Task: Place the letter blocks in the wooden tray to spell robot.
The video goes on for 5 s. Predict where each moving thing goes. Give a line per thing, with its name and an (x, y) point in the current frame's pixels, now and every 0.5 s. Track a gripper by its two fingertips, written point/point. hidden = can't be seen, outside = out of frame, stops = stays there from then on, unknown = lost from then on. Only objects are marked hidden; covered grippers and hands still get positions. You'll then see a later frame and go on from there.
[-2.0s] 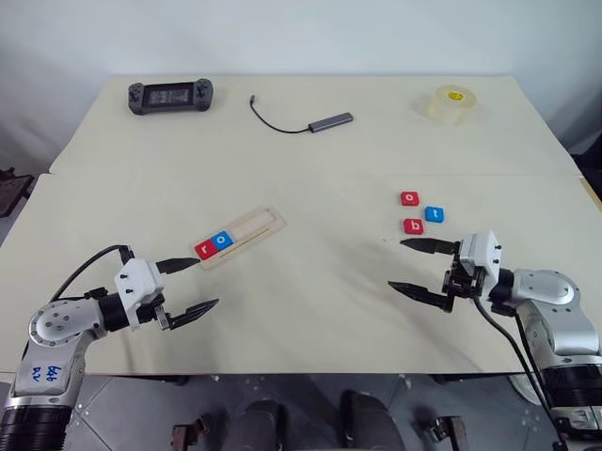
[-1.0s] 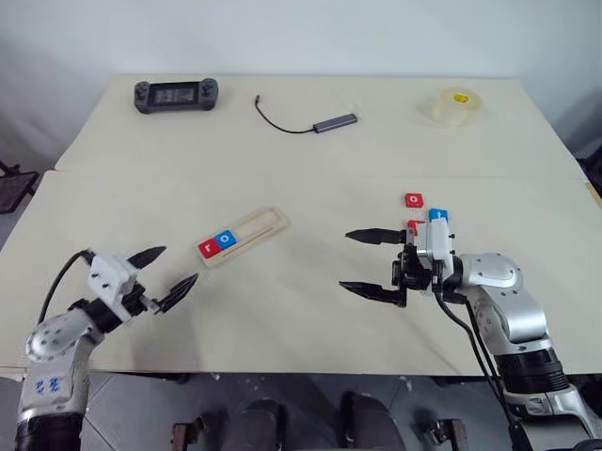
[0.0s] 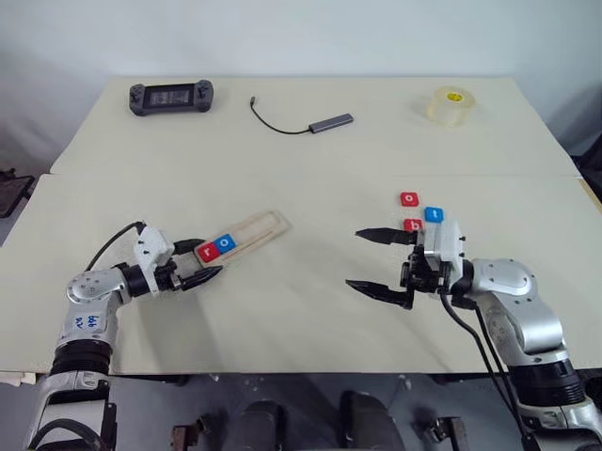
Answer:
wooden tray: (241, 240) (336, 266) stops
red letter r block: (208, 252) (302, 263) stops
blue letter o block: (225, 243) (321, 263) stops
red letter b block: (413, 226) (420, 228) (420, 228) (420, 228) (420, 228) (420, 228) (419, 227) (418, 225) (449, 250) (427, 272) (426, 272)
left gripper: (205, 241)/(223, 267) (301, 249)/(305, 284) (293, 244)/(298, 283) (254, 246)/(262, 288) (243, 255)/(255, 297) (237, 254)/(254, 293) (239, 253)/(257, 293) (243, 252)/(260, 293) (262, 247)/(276, 289) (270, 244)/(280, 287) (271, 248)/(280, 293)
right gripper: (355, 233)/(345, 281) (438, 274)/(420, 315) (465, 270)/(434, 303) (521, 274)/(476, 293) (466, 191)/(428, 204) (448, 207)/(412, 217) (438, 213)/(412, 222) (426, 220)/(411, 228) (458, 250)/(440, 256) (442, 273)/(413, 274) (427, 260)/(416, 295)

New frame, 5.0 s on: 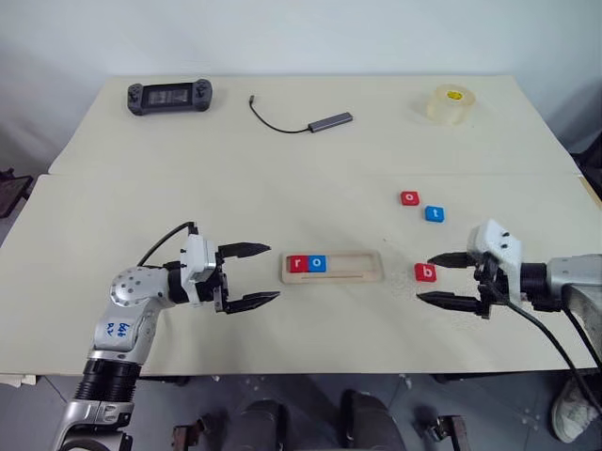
red letter b block: (426, 272) (426, 272) (419, 270) (350, 257) (339, 268) (339, 263) (338, 263) (337, 259) (334, 260) (331, 261) (327, 262)
left gripper: (271, 248)/(280, 293) (269, 254)/(279, 301) (263, 247)/(276, 293) (258, 246)/(273, 291) (259, 251)/(275, 295) (261, 250)/(277, 294) stops
right gripper: (427, 260)/(416, 295) (421, 257)/(418, 291) (416, 259)/(414, 278) (346, 247)/(345, 267) (335, 257)/(336, 277) (340, 244)/(341, 273) (339, 271)/(337, 276) (335, 260)/(334, 266) (338, 261)/(337, 266) (343, 261)/(342, 267) (347, 262)/(346, 267)

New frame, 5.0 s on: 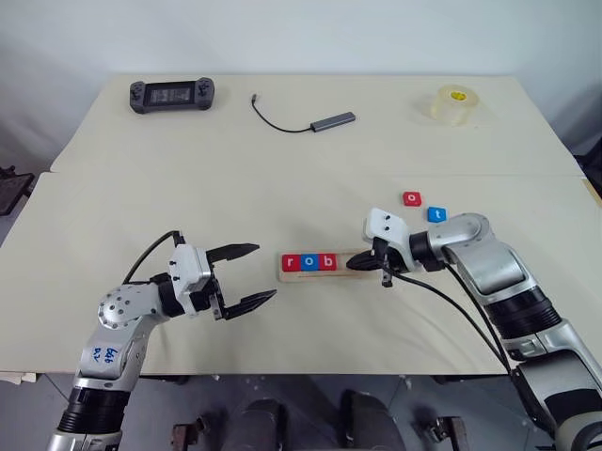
red letter o block: (411, 198) (411, 198) (411, 198) (411, 198) (411, 198) (411, 198) (410, 200) (406, 204) (419, 262) (419, 274) (416, 272)
left gripper: (260, 246)/(277, 290) (260, 244)/(276, 287) (260, 241)/(275, 284) (260, 239)/(274, 280) (262, 240)/(277, 282) (262, 242)/(278, 283) (262, 241)/(280, 282) (264, 239)/(282, 280) (271, 236)/(286, 277) (270, 240)/(283, 281) (272, 244)/(284, 290)
right gripper: (347, 262)/(346, 267) (392, 265)/(380, 274) (448, 269)/(422, 283) (504, 272)/(464, 292) (463, 204)/(427, 215) (440, 194)/(406, 203) (423, 199)/(396, 204) (414, 201)/(397, 206) (428, 261)/(409, 264) (446, 249)/(415, 265) (420, 255)/(413, 281)

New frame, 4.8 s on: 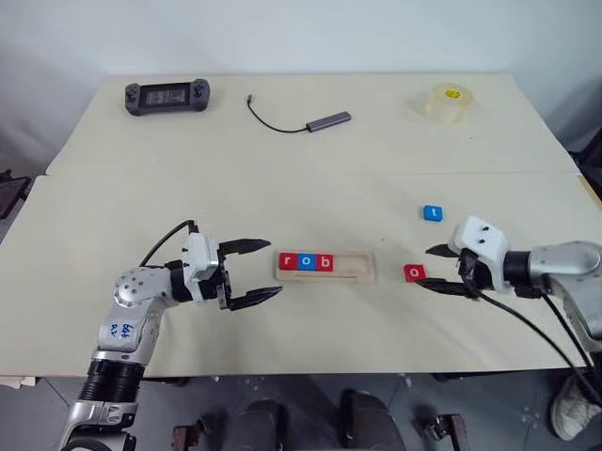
red letter o block: (415, 272) (417, 272) (362, 260) (354, 262) (345, 263) stops
blue letter t block: (435, 214) (435, 214) (435, 214) (435, 214) (435, 214) (435, 214) (435, 214) (435, 214) (434, 215) (423, 243) (419, 263)
left gripper: (271, 243)/(283, 288) (273, 246)/(284, 293) (266, 247)/(280, 291) (264, 245)/(280, 289) (262, 242)/(279, 288) (259, 239)/(277, 281) (259, 237)/(277, 277) (261, 238)/(279, 278) (261, 239)/(279, 280) (266, 239)/(283, 281) (269, 241)/(284, 284)
right gripper: (425, 251)/(414, 281) (412, 262)/(411, 282) (357, 249)/(358, 271) (351, 246)/(352, 276) (345, 243)/(346, 281) (436, 243)/(413, 271) (476, 233)/(440, 252) (462, 219)/(427, 225) (447, 215)/(422, 216) (434, 243)/(414, 245) (428, 253)/(407, 266)

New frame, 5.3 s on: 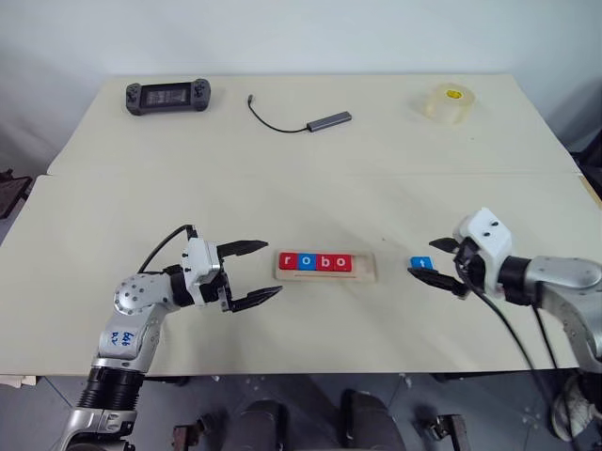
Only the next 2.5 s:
blue letter t block: (421, 264) (423, 266) (398, 265) (366, 261) stops
right gripper: (429, 243)/(407, 269) (420, 247)/(418, 280) (394, 255)/(393, 274) (362, 248)/(362, 272) (363, 245)/(363, 277) (378, 257)/(378, 267)

